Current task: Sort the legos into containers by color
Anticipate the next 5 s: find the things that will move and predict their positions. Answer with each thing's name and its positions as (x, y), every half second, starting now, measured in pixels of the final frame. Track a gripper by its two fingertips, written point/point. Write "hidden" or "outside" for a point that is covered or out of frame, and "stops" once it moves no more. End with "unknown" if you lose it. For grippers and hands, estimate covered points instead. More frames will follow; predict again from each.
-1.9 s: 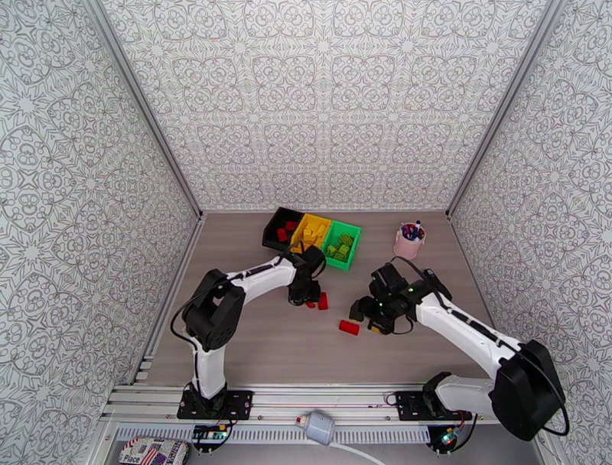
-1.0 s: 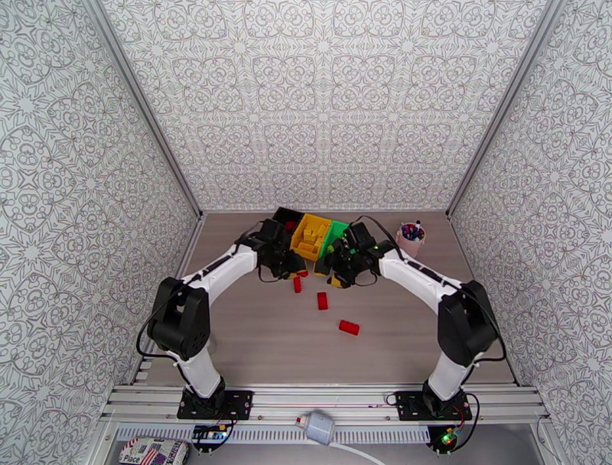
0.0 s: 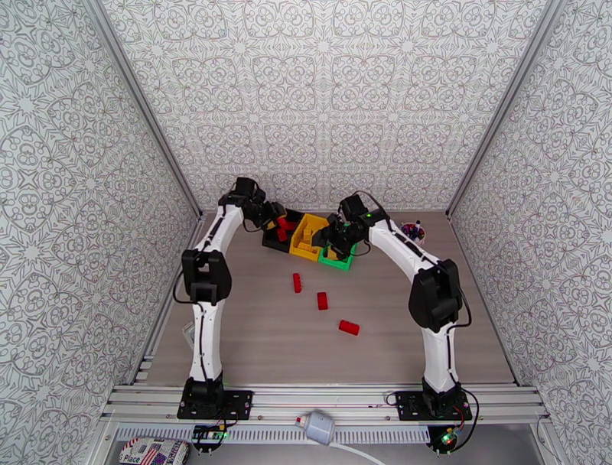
red lego brick: (296, 282) (296, 282) (296, 282) (296, 282) (296, 282) (296, 282) (295, 282) (285, 257) (281, 226) (288, 221) hidden
left gripper: (271, 227)/(283, 215) (266, 240)/(284, 229) (272, 267)/(293, 259) (278, 294)/(301, 290) (282, 293)/(305, 289) (286, 283)/(306, 279) (288, 282)/(299, 280) (278, 257)/(290, 254) (268, 228)/(285, 223) (270, 243)/(293, 238) (292, 271)/(315, 269)
right gripper: (317, 246)/(332, 256) (324, 255)/(340, 265) (333, 285)/(351, 293) (342, 314)/(362, 321) (341, 320)/(362, 327) (335, 310)/(355, 317) (334, 298)/(353, 304) (322, 269)/(340, 276) (328, 251)/(345, 258) (335, 259)/(354, 266) (353, 289)/(372, 297)

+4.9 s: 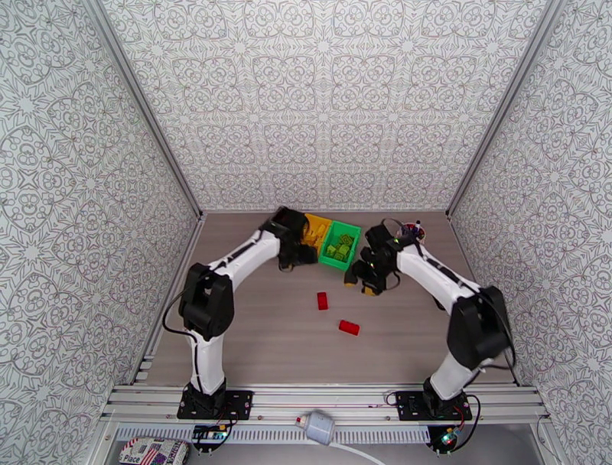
red lego brick: (322, 300) (322, 300) hidden hidden hidden hidden hidden hidden hidden (277, 237) (277, 237)
left gripper: (288, 265)/(312, 262) (307, 296)/(329, 295) (309, 297)/(327, 296) (309, 296)/(324, 295) (303, 291)/(316, 290) (289, 278)/(301, 276) (276, 245)/(289, 242) (276, 246)/(293, 244) (285, 269)/(307, 269) (311, 305)/(334, 310) (336, 322)/(359, 328)
right gripper: (350, 284)/(369, 292) (364, 308)/(384, 319) (361, 310)/(381, 320) (356, 310)/(377, 320) (342, 300)/(362, 309) (320, 278)/(338, 285) (321, 262)/(338, 269) (328, 268)/(347, 275) (340, 288)/(361, 295) (359, 313)/(381, 322) (376, 330)/(399, 340)

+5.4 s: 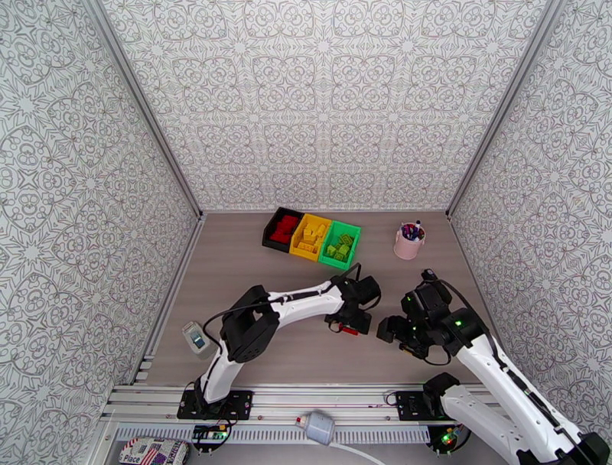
red lego brick: (349, 327) (345, 325) (340, 323) (322, 299) (299, 268) (274, 232) (284, 232) stops
left gripper: (337, 325)/(361, 332) (333, 323)/(356, 328) (330, 321)/(351, 324) (309, 299)/(330, 297) (285, 272)/(304, 263) (263, 240)/(281, 227) (265, 233)/(285, 215) (246, 242)/(265, 230) (223, 260)/(248, 251) (195, 285)/(233, 277) (201, 281)/(236, 274)
right gripper: (383, 340)/(407, 351) (380, 337)/(403, 348) (377, 334)/(399, 345) (348, 301)/(368, 312) (318, 266)/(335, 275) (310, 248)/(326, 257) (320, 247)/(337, 256) (350, 245)/(369, 252) (375, 251)/(401, 256) (397, 262)/(433, 266) (397, 263)/(434, 265)

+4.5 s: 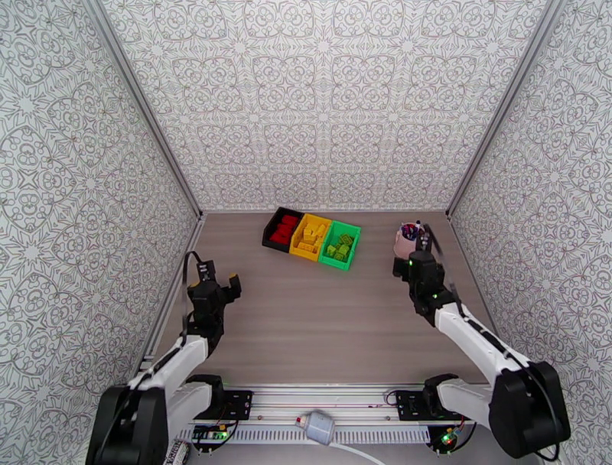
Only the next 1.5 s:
left gripper: (195, 285)/(233, 277) (201, 281)/(236, 274) (203, 276)/(238, 270) (206, 270)/(241, 266)

